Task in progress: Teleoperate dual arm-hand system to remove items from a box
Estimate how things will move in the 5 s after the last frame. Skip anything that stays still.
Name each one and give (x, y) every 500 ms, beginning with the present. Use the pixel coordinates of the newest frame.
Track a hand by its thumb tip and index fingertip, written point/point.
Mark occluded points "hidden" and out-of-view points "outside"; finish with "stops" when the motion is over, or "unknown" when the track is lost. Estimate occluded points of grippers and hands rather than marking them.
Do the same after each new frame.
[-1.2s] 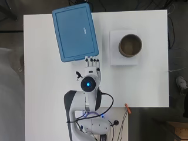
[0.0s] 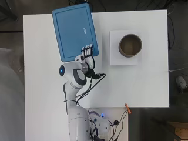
blue plastic lid: (75, 33) (75, 32) (74, 31) (73, 30) (72, 30) (77, 19) (86, 6) hidden hidden hidden hidden
white five-fingered robot hand: (80, 56)/(83, 48) (80, 53)/(82, 46) (79, 53)/(80, 48) (78, 52)/(79, 48) (76, 50)/(77, 44) (78, 37)/(80, 29) (77, 25)/(80, 17) (74, 29)/(77, 22) (74, 32)/(78, 27) (74, 33)/(79, 28) (73, 34)/(78, 29)

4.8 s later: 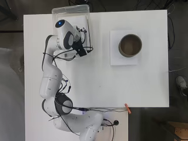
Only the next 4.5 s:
red snack packet: hidden hidden hidden hidden hidden hidden (78, 35) (125, 47) (133, 45) (128, 45)
white five-fingered robot hand: (73, 33)/(78, 28) (73, 35)/(78, 30) (71, 32)/(75, 25) (70, 38)/(74, 34) (70, 38)/(75, 34) (71, 38)/(75, 36) (78, 36)/(83, 29) (124, 53)/(131, 46) (130, 50)/(138, 42) (123, 48)/(135, 33)

